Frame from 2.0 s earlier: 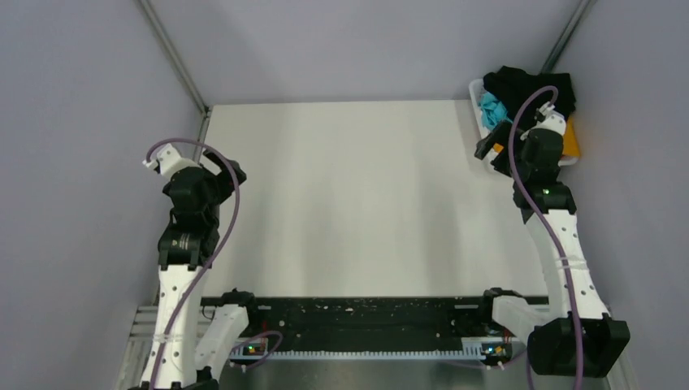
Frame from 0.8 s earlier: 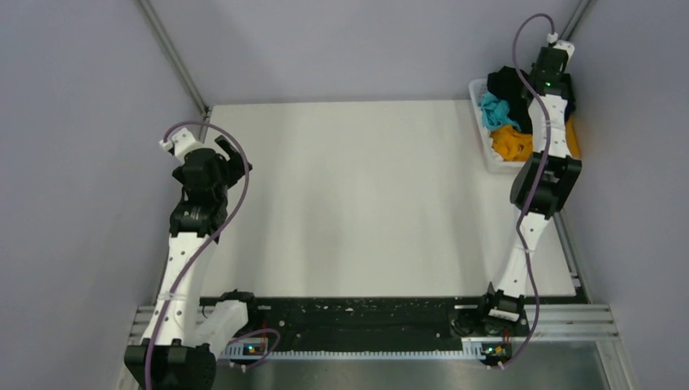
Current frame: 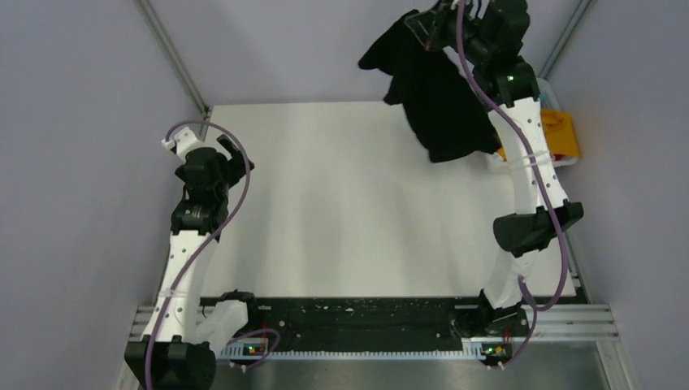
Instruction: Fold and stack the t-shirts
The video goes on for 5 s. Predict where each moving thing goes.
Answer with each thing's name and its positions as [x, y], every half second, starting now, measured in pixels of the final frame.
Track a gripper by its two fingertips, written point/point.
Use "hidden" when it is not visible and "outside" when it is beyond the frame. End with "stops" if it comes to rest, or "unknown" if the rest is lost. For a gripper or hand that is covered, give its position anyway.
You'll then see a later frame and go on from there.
black t-shirt: [436, 93] [297, 138] [323, 194] [323, 195] [323, 195] [323, 195] [322, 196] [322, 172] [328, 109] [346, 87] [327, 171]
robot's left gripper: [216, 174]/[243, 154] [205, 185]/[231, 162] [226, 206]/[250, 184] [252, 174]/[276, 159] [295, 155]/[320, 149] [317, 161]/[329, 159] [320, 160]/[320, 160] [310, 124]/[310, 124] [299, 6]/[299, 6] outside [242, 91]/[242, 91]
robot's right gripper: [406, 18]/[407, 18] [369, 76]/[370, 75] [422, 157]/[454, 159] [389, 173]/[418, 165] [401, 210]/[431, 205] [407, 215]/[437, 212] [395, 218]/[419, 216] [393, 203]/[393, 203] [418, 97]/[419, 97] [444, 38]/[444, 38] [388, 134]/[389, 134]

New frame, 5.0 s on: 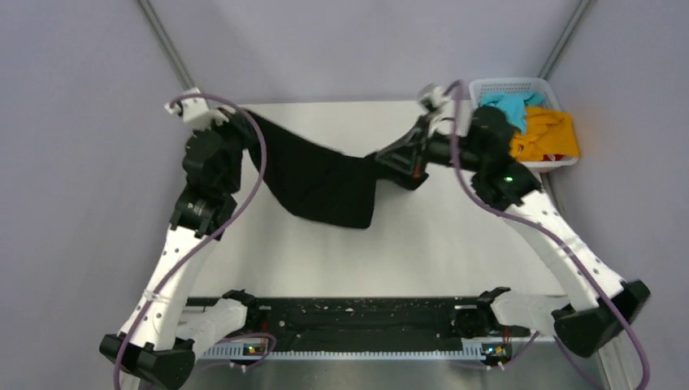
black t-shirt: [326, 177] [321, 215] [318, 222] [327, 211] [358, 176] stops
robot's left gripper: [244, 110]/[244, 110] [206, 209]/[228, 182] [264, 213]/[288, 194] [287, 194]/[310, 181] [325, 152]/[348, 141] [284, 160]/[312, 148] [282, 238]/[308, 228] [292, 237]/[307, 232] [304, 227]/[304, 227] [277, 223]/[277, 223] [273, 227]/[273, 227]
robot's right gripper: [374, 154]/[375, 153] [330, 261]/[333, 250] [363, 188]/[386, 181] [376, 180]/[400, 178] [411, 190]/[439, 195] [440, 157]/[470, 168] [441, 179]/[470, 190] [440, 181]/[469, 192] [444, 182]/[474, 193] [448, 206]/[476, 214] [448, 210]/[467, 215]

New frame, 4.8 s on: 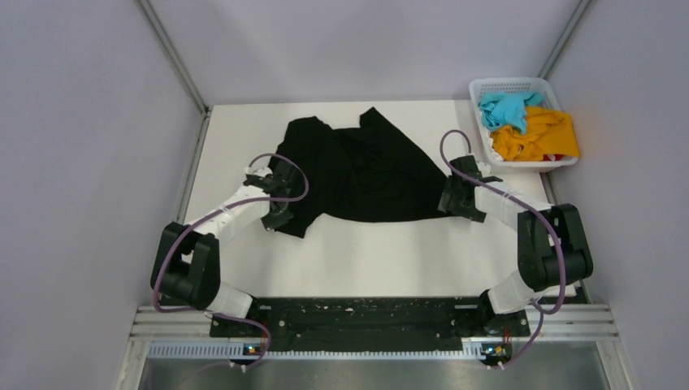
black t-shirt: [355, 176] [355, 175] [357, 157] [344, 141] [318, 156] [342, 175] [354, 211] [363, 199] [364, 198] [362, 200] [361, 206]
robot's left gripper: [274, 226]/[274, 226] [273, 226]/[273, 226] [267, 170]/[267, 170] [205, 88]/[205, 88] [99, 64]/[99, 64] outside [279, 95]/[281, 95] [294, 104]/[301, 103] [290, 91]/[314, 83] [285, 142]/[309, 130] [289, 200]/[312, 186]
robot's right gripper: [448, 211]/[472, 218] [453, 207]/[456, 208] [452, 171]/[453, 171] [491, 75]/[491, 75] [555, 66]/[556, 66] [539, 54]/[540, 54] [458, 128]/[459, 128] [445, 128]/[447, 128] [433, 108]/[461, 115] [418, 162]/[447, 168] [419, 194]/[447, 202]

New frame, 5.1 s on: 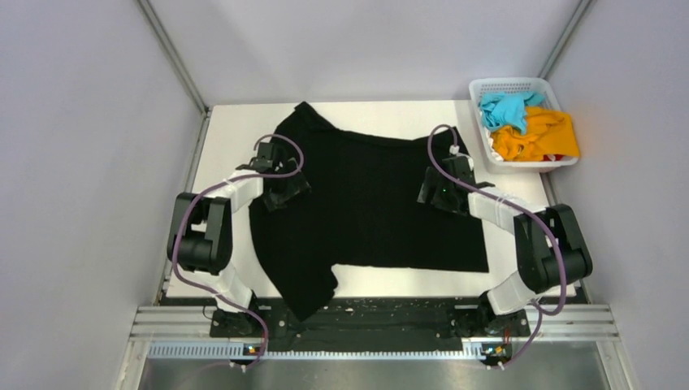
black t-shirt: [361, 207] [357, 222] [359, 221] [360, 220] stops
robot's left gripper: [285, 207]/[309, 192] [274, 218]/[299, 203] [296, 156]/[319, 142] [303, 148]/[322, 132] [318, 124]/[332, 107] [317, 103]/[331, 88] [304, 113]/[322, 98] [307, 134]/[325, 118] [314, 133]/[329, 116] [330, 109]/[343, 93] [321, 110]/[339, 96]
robot's right gripper: [420, 199]/[448, 207] [420, 211]/[449, 219] [417, 178]/[445, 187] [423, 177]/[452, 186] [426, 175]/[454, 184] [421, 167]/[449, 175] [417, 166]/[445, 172] [420, 169]/[449, 174] [423, 170]/[452, 175] [424, 170]/[454, 176] [422, 160]/[451, 166]

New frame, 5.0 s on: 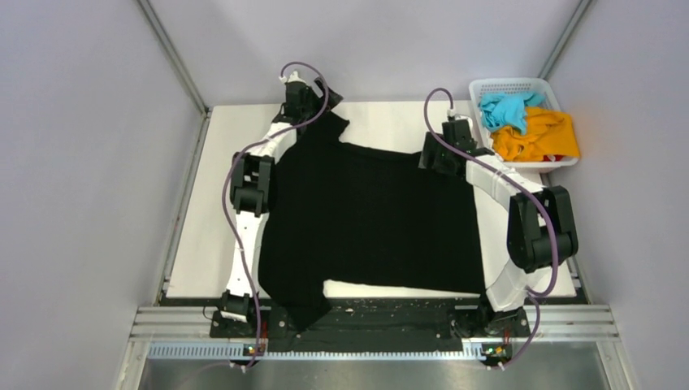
black t-shirt: [361, 215] [361, 215] [361, 210] [361, 208] [358, 198] stops
robot's left gripper: [323, 110]/[340, 96] [294, 121]/[315, 108] [287, 150]/[306, 135] [283, 148]/[300, 130] [276, 129]/[291, 110] [275, 125]/[290, 107] [271, 160]/[295, 143] [282, 264]/[308, 253] [288, 293]/[308, 289] [297, 295]/[304, 293] [297, 291]/[303, 288]
robot's right gripper: [423, 163]/[453, 168] [410, 156]/[437, 161] [411, 141]/[437, 148] [418, 135]/[443, 144] [415, 128]/[439, 138] [413, 123]/[437, 131] [427, 135]/[455, 144] [429, 156]/[457, 165] [430, 154]/[458, 163] [432, 155]/[461, 164] [438, 157]/[467, 168]

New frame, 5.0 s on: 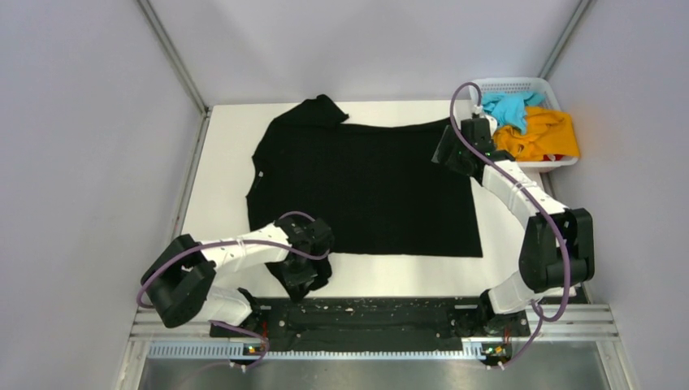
black t-shirt: [358, 193] [358, 193] [360, 191] [360, 190] [360, 189] [361, 186] [360, 176] [360, 168] stops
robot's left gripper: [297, 288]/[303, 286] [303, 287]/[303, 287] [297, 261]/[297, 261] [292, 261]/[292, 261] [291, 256]/[291, 256] [289, 242]/[289, 242] [282, 205]/[282, 205] [282, 173]/[282, 173] [286, 156]/[286, 156] [270, 152]/[297, 141] [281, 186]/[305, 173]
robot's right gripper: [438, 157]/[467, 168] [442, 157]/[471, 169] [450, 179]/[479, 193] [462, 228]/[487, 245] [468, 247]/[477, 256] [470, 241]/[471, 241] [464, 201]/[464, 201] [462, 183]/[463, 183] [462, 178]/[463, 178] [447, 157]/[471, 175] [413, 181]/[440, 190]

